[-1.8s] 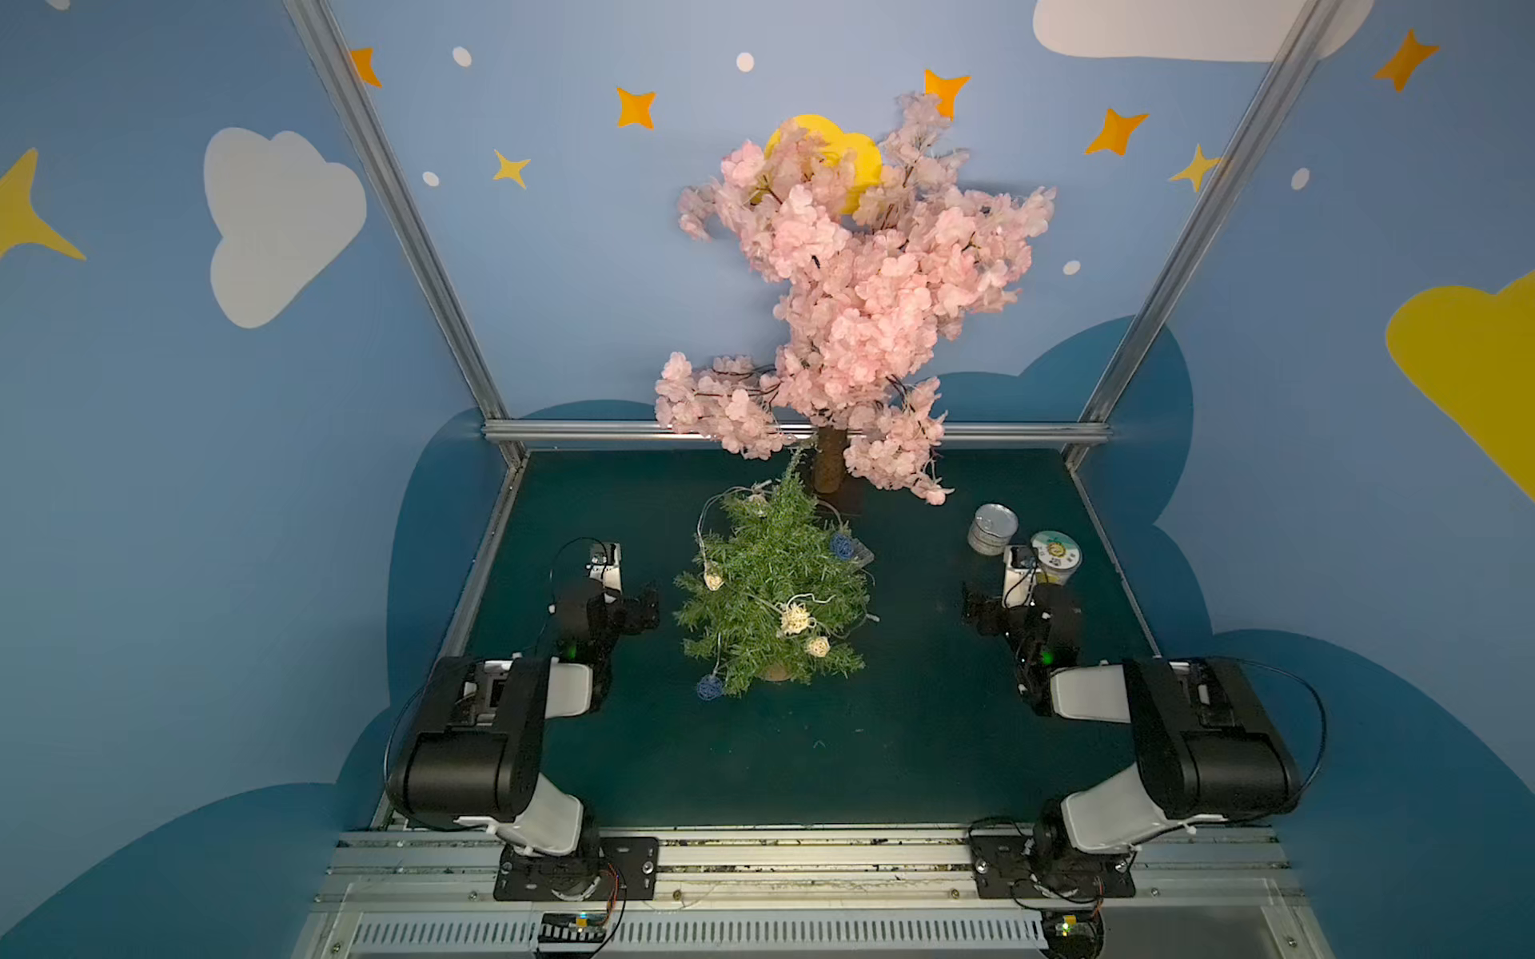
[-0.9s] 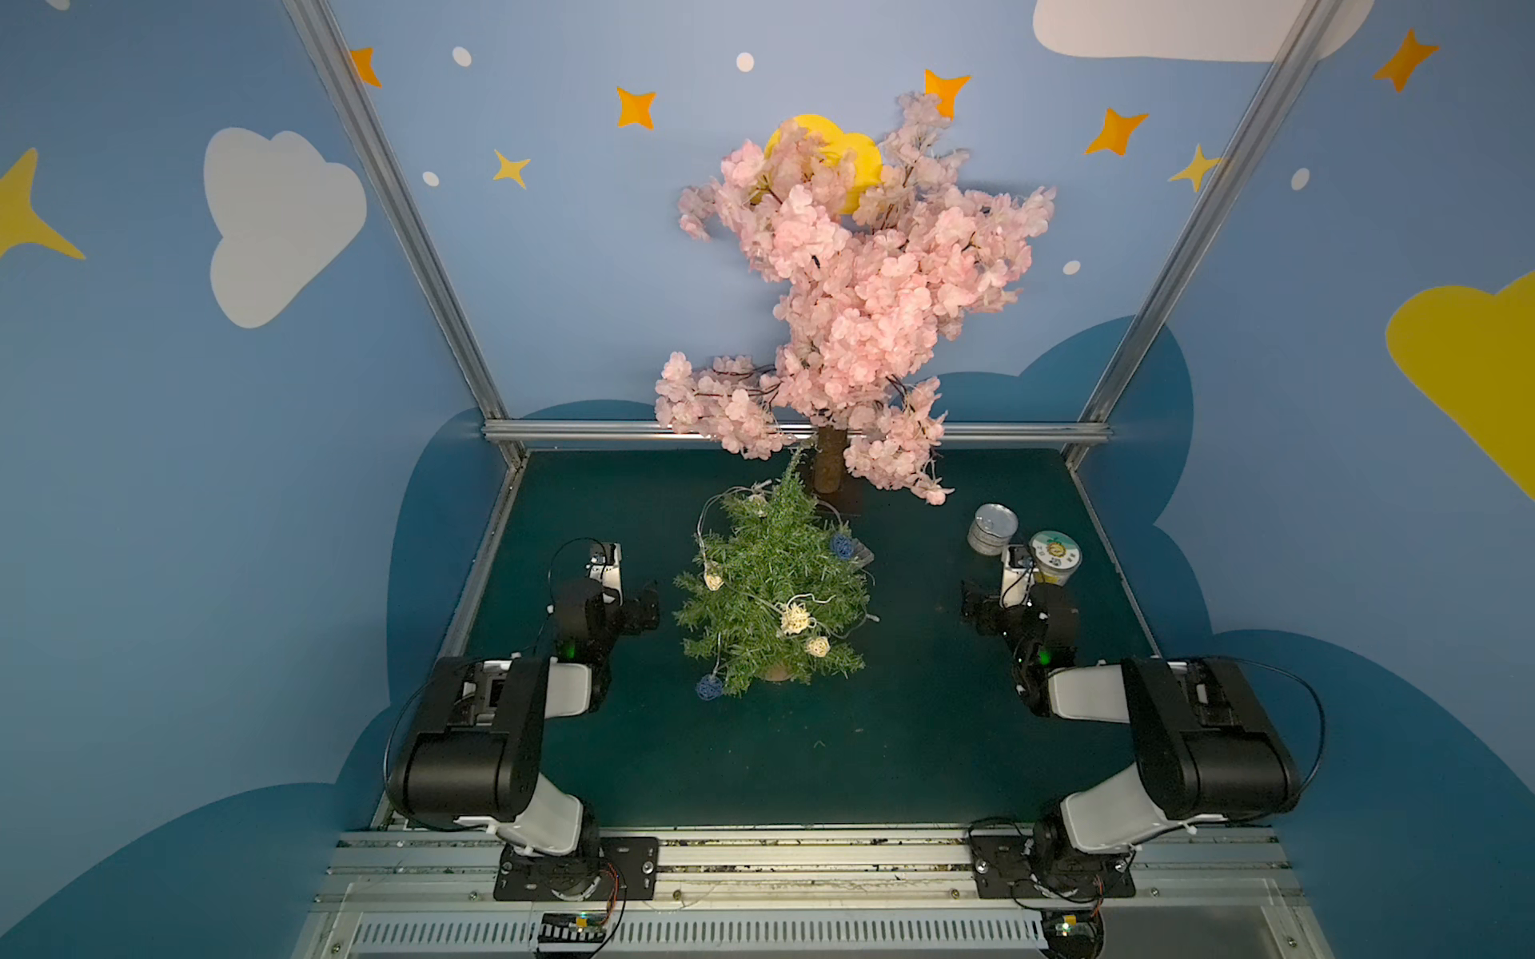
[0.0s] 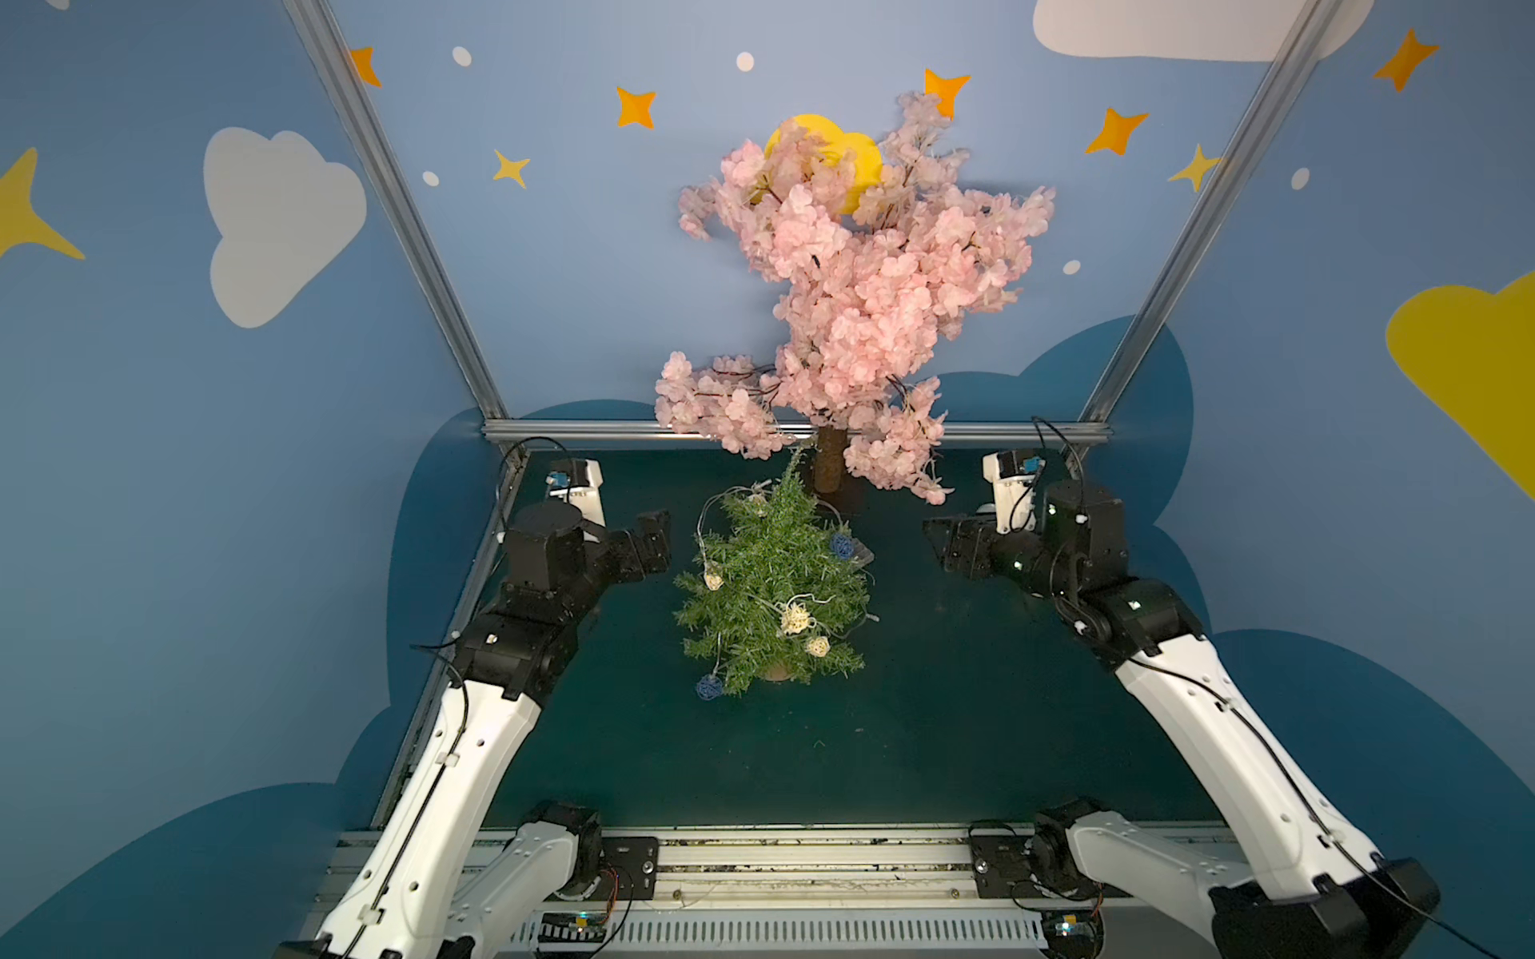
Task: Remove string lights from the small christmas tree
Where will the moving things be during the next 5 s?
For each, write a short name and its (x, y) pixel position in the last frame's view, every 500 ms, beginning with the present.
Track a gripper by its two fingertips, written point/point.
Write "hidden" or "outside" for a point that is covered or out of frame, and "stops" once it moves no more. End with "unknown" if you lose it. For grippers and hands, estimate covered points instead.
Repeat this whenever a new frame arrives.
string lights with rattan balls: (779, 587) (779, 587) (779, 587) (779, 587) (781, 583) (782, 577) (779, 564) (773, 553) (765, 547) stops
left gripper: (669, 520)/(664, 556) (719, 573)/(716, 606) (746, 599)/(744, 633) (741, 602)/(739, 635) (738, 605)/(736, 638) (736, 607)/(734, 640) (735, 602)/(730, 639) (709, 538)/(704, 574) (734, 458)/(730, 482) stops
right gripper: (926, 525)/(931, 554) (871, 530)/(874, 557) (835, 525)/(837, 547) (830, 535)/(830, 544) (837, 510)/(837, 519) (846, 477)/(846, 487) (828, 418)/(828, 428) (790, 382)/(790, 390) (751, 368)/(751, 375) (721, 381)/(721, 388) (700, 388)/(700, 396)

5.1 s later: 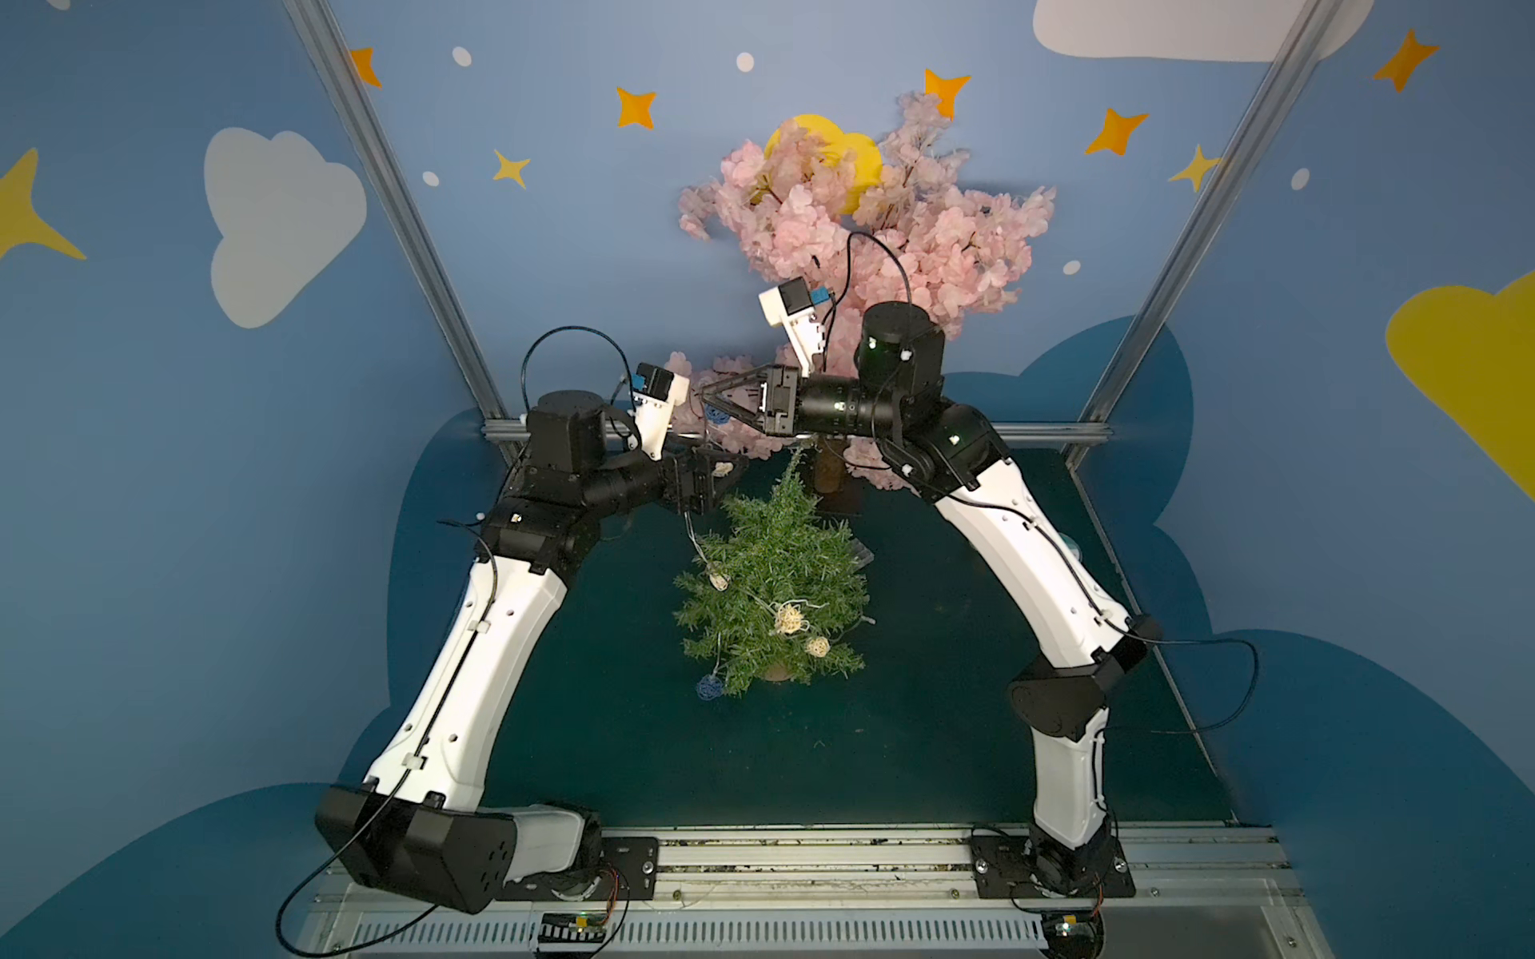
string lights with rattan balls: (758, 556) (756, 559) (753, 561) (738, 586) (745, 598) (758, 597) (778, 579) (794, 563) (799, 556) (824, 571) (857, 596)
left gripper: (741, 456)/(736, 482) (732, 458)/(729, 468) (717, 465)/(715, 475) (696, 488)/(694, 498) (706, 500)/(703, 509) (737, 495)/(734, 504) (790, 453)/(787, 463) (830, 427)/(828, 436) (830, 410)/(828, 420) (815, 440)/(813, 453) (803, 473)/(794, 495)
right gripper: (698, 388)/(698, 396) (698, 391)/(698, 398) (710, 396)/(710, 405) (714, 419)/(716, 428) (740, 443)/(742, 454) (789, 535)/(781, 572) (790, 600)/(781, 646) (796, 568)/(777, 616) (775, 563)/(772, 573) (849, 563)/(846, 573) (898, 516)/(896, 525)

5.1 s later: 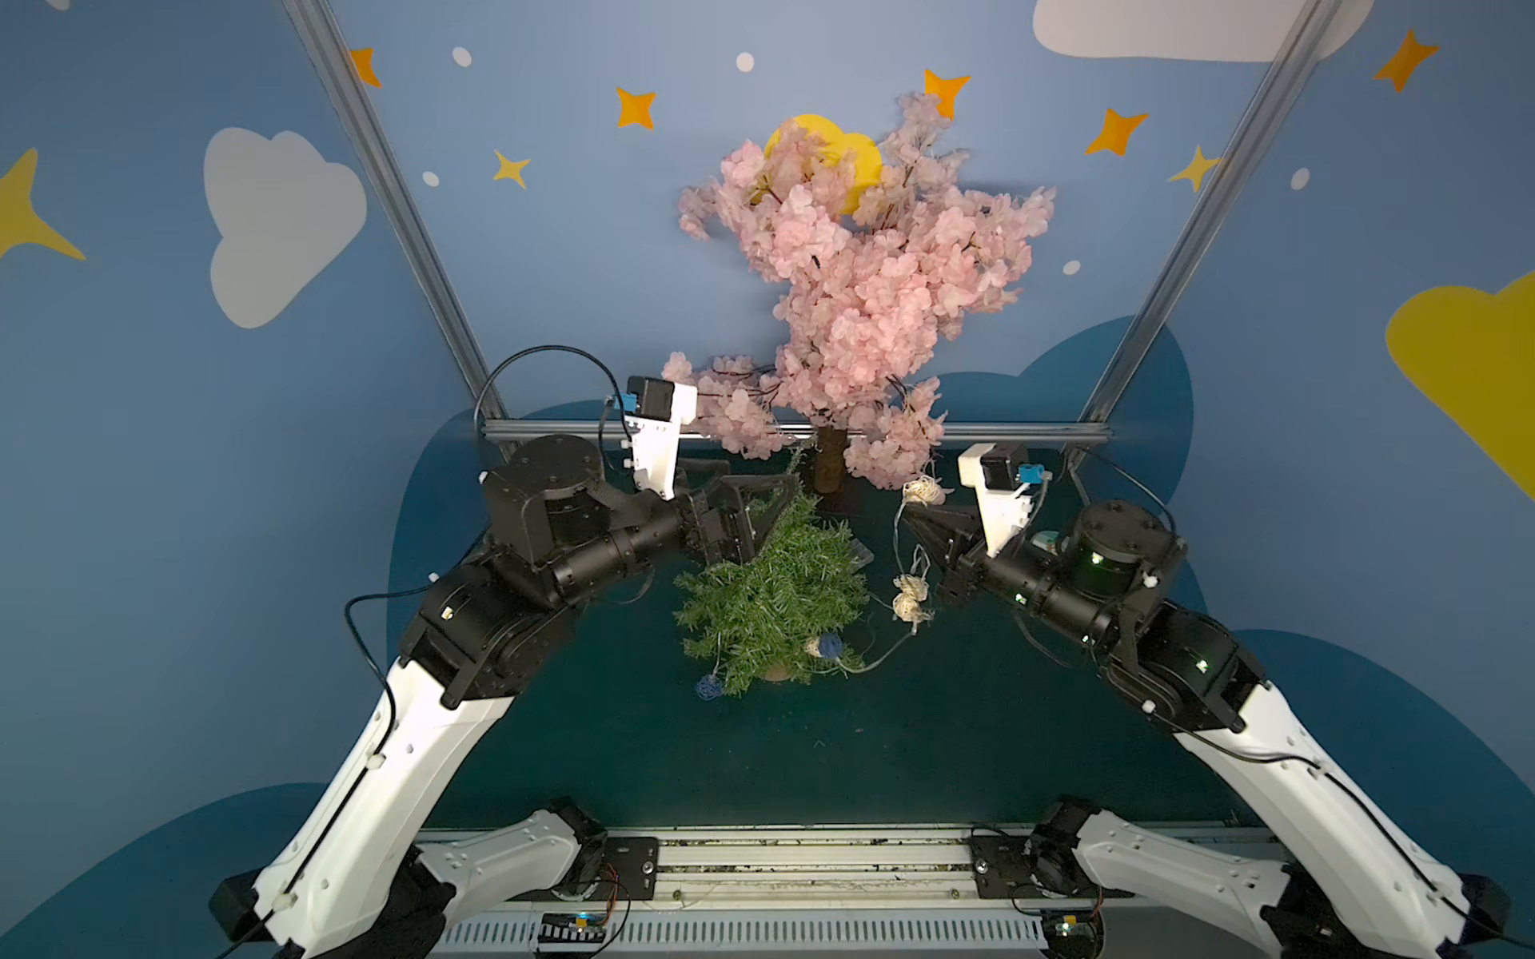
string lights with rattan balls: (861, 599) (868, 559) (851, 535) (827, 519) (809, 512) (794, 513) (784, 516) (774, 510) (747, 503) (726, 501) (722, 509)
left gripper: (801, 477)/(791, 501) (767, 496)/(756, 539) (707, 451)/(703, 482) (739, 427)/(737, 442) (769, 416)/(767, 430) (805, 419)/(801, 439) (805, 410)/(802, 420) (782, 384)/(779, 394) (727, 363)/(725, 375) (688, 371)/(686, 383) (685, 384)/(683, 396)
right gripper: (904, 508)/(902, 518) (914, 434)/(911, 444) (885, 384)/(883, 393) (839, 352)/(837, 361) (803, 336)/(801, 345) (766, 347)/(765, 356) (766, 354)/(761, 371) (823, 371)/(800, 393) (873, 428)/(843, 456) (885, 468)/(853, 497) (881, 493)/(852, 524)

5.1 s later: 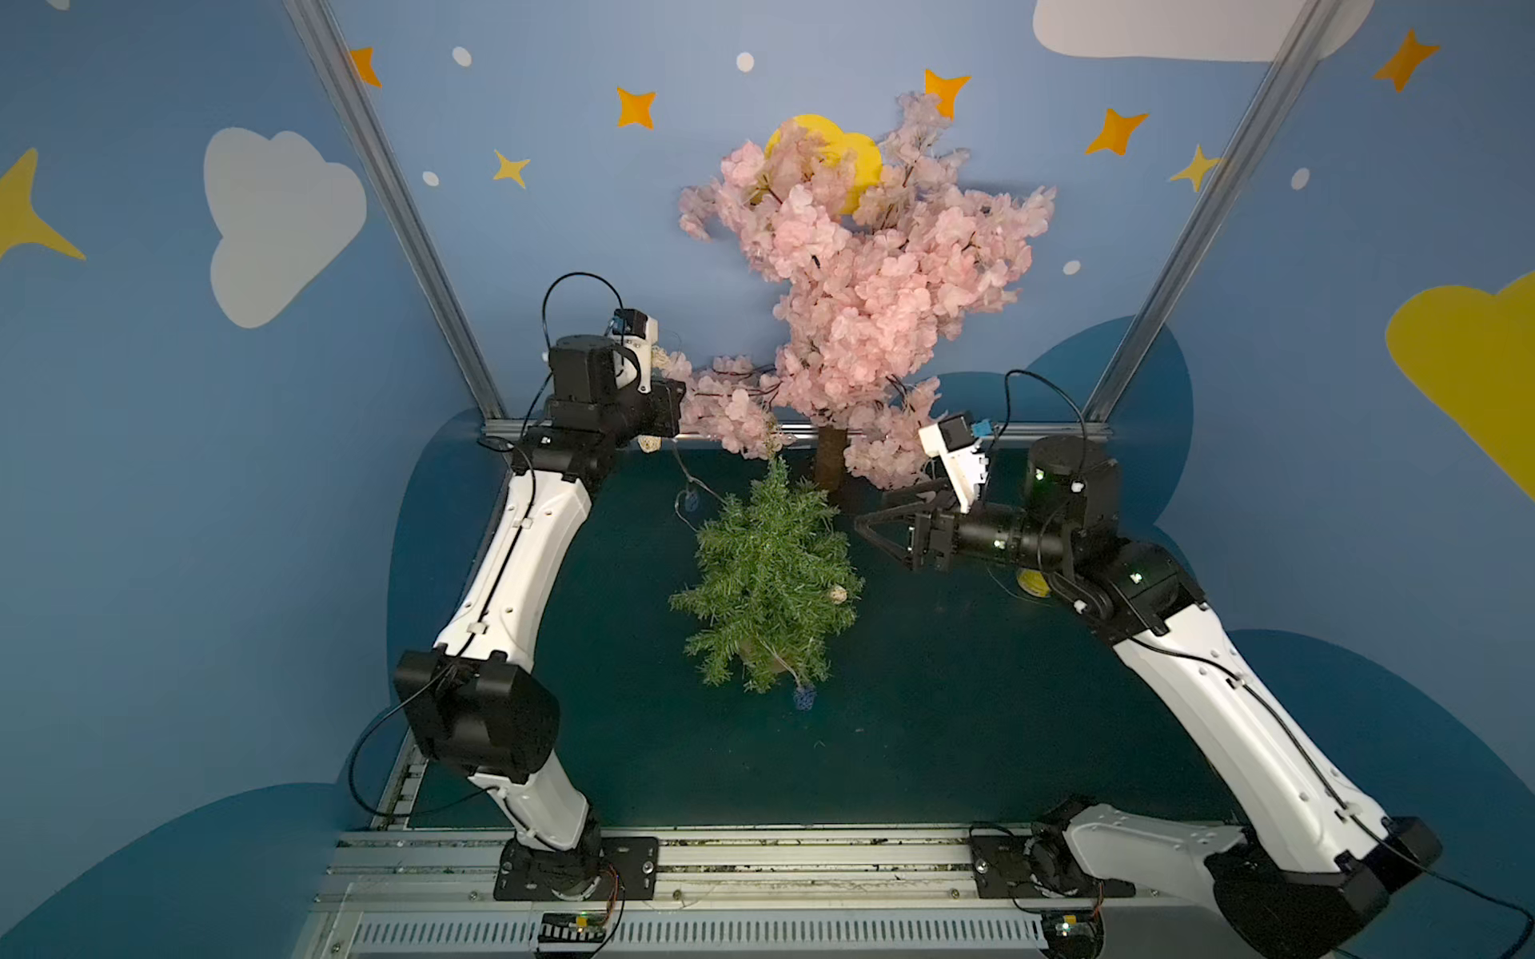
string lights with rattan balls: (722, 511) (700, 532) (693, 537) (674, 552) (658, 547) (651, 499) (656, 473) (632, 493) (619, 537) (633, 590) (642, 623)
left gripper: (686, 386)/(684, 398) (652, 439)/(650, 451) (631, 460)/(628, 472) (611, 483)/(609, 495) (589, 477)/(587, 489) (585, 401)/(582, 413) (594, 328)/(592, 340) (572, 342)/(572, 354) (556, 403)/(556, 415) (573, 480)/(571, 492) (607, 561)/(605, 573)
right gripper: (880, 496)/(851, 527) (883, 506)/(854, 537) (890, 518)/(863, 549) (896, 521)/(868, 552) (899, 523)/(870, 554) (897, 529)/(867, 560) (900, 540)/(871, 567) (906, 546)/(877, 573) (923, 554)/(891, 585) (910, 572)/(884, 614) (842, 609)/(822, 666)

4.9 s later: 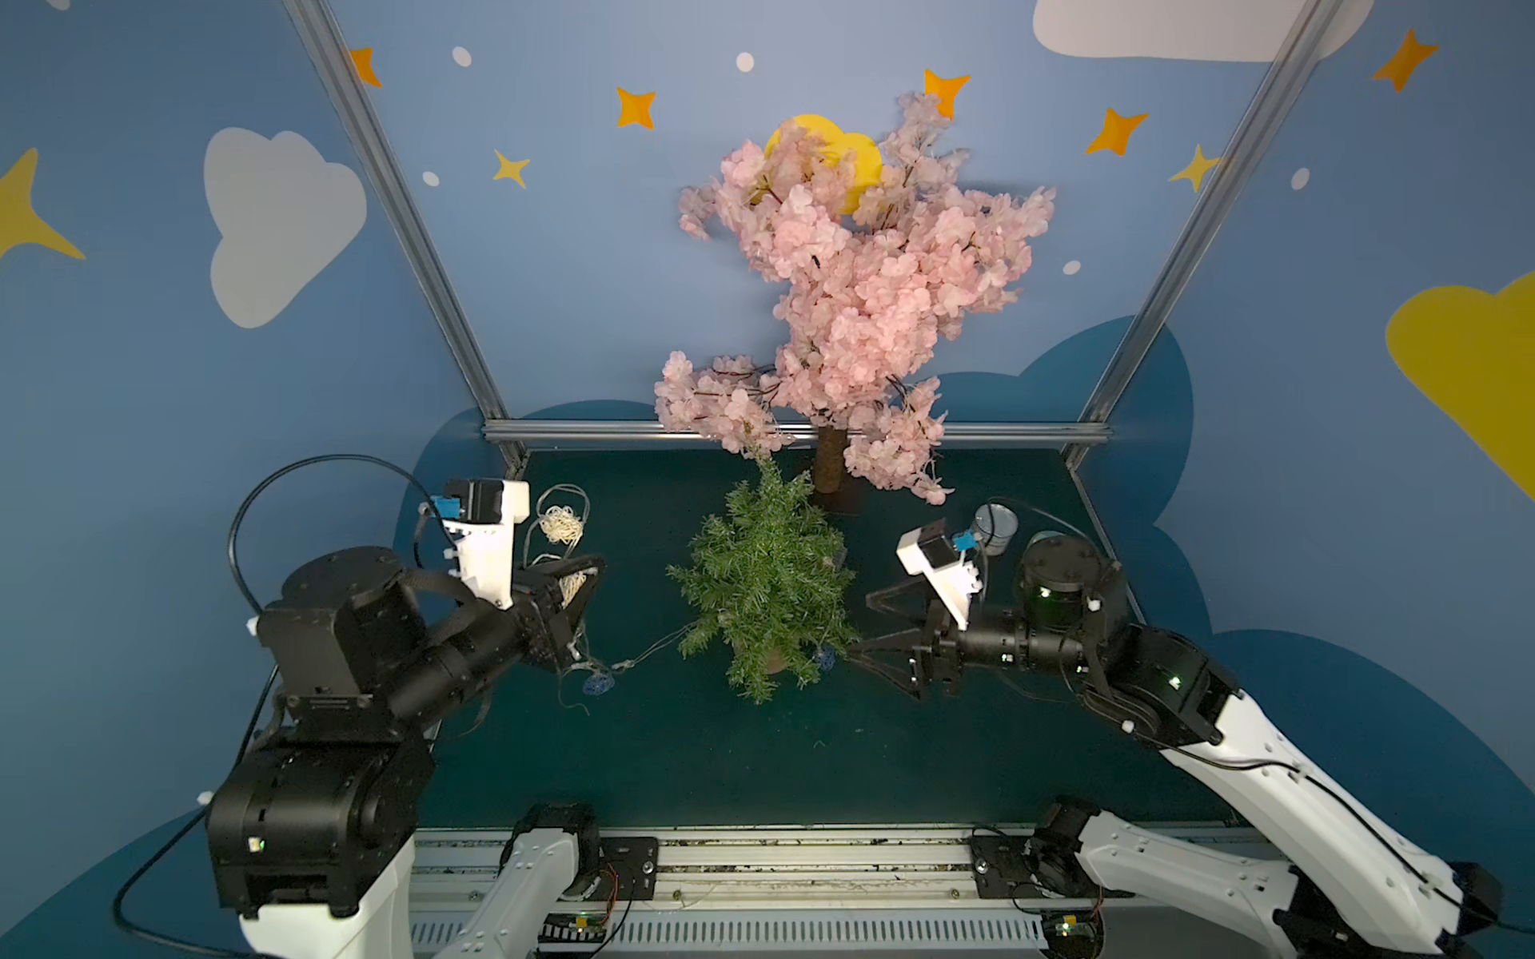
string lights with rattan balls: (643, 621) (641, 629) (637, 634) (641, 655) (672, 654) (738, 646) (789, 618) (859, 575) (881, 532) (884, 490) (922, 463)
left gripper: (602, 559)/(600, 571) (628, 571)/(628, 583) (631, 575)/(631, 587) (629, 558)/(629, 570) (644, 554)/(644, 564) (677, 567)/(674, 576) (750, 553)/(748, 563) (819, 529)/(816, 541) (830, 500)/(828, 512) (845, 481)/(841, 502) (868, 495)/(857, 527)
right gripper: (866, 597)/(844, 652) (746, 657)/(732, 720) (664, 669)/(652, 726) (671, 736)/(669, 757) (717, 743)/(717, 755) (811, 673)/(810, 685) (868, 611)/(865, 621) (936, 521)/(934, 530) (965, 440)/(963, 450) (971, 376)/(968, 385) (1009, 329)/(1007, 339)

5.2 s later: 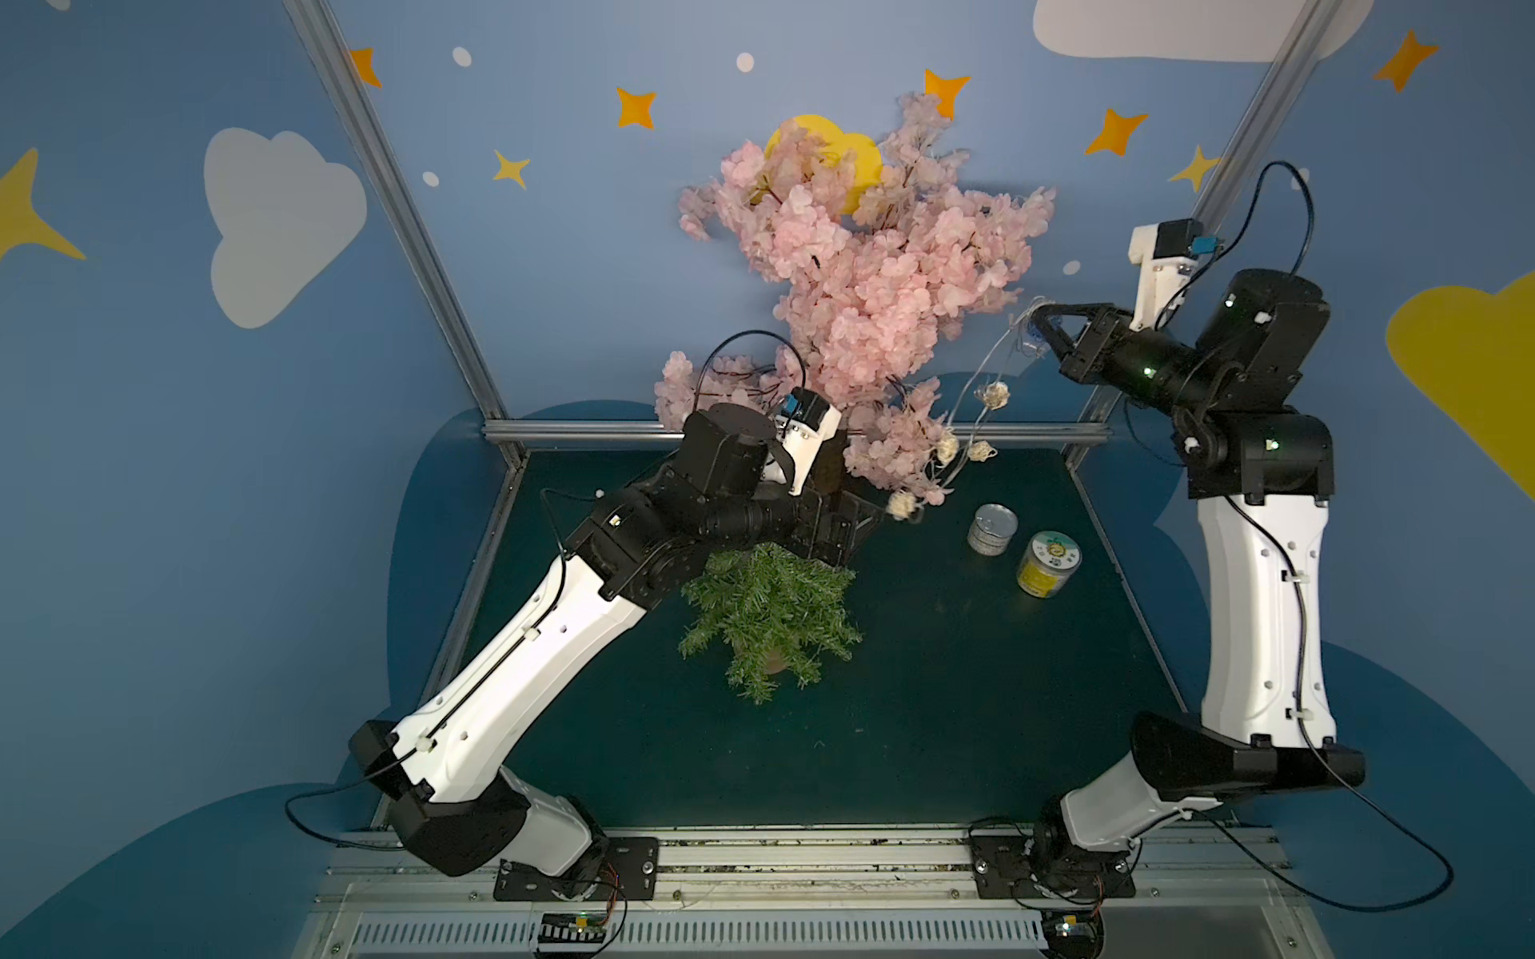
string lights with rattan balls: (945, 453) (976, 497) (948, 574) (928, 622) (928, 623) (928, 623) (928, 623) (926, 621) (921, 611) (920, 596) (921, 592)
left gripper: (878, 506)/(863, 544) (839, 521)/(824, 565) (786, 550)/(770, 595) (764, 573)/(750, 618) (761, 582)/(749, 625) stops
right gripper: (1034, 309)/(1031, 319) (1043, 373)/(1040, 385) (1003, 480)/(999, 498) (961, 550)/(956, 574) (909, 574)/(907, 598) (861, 578)/(861, 602) (842, 566)/(842, 590) (835, 559)/(835, 568) (842, 532)/(842, 542) (853, 503)/(853, 513) (873, 491)/(873, 501)

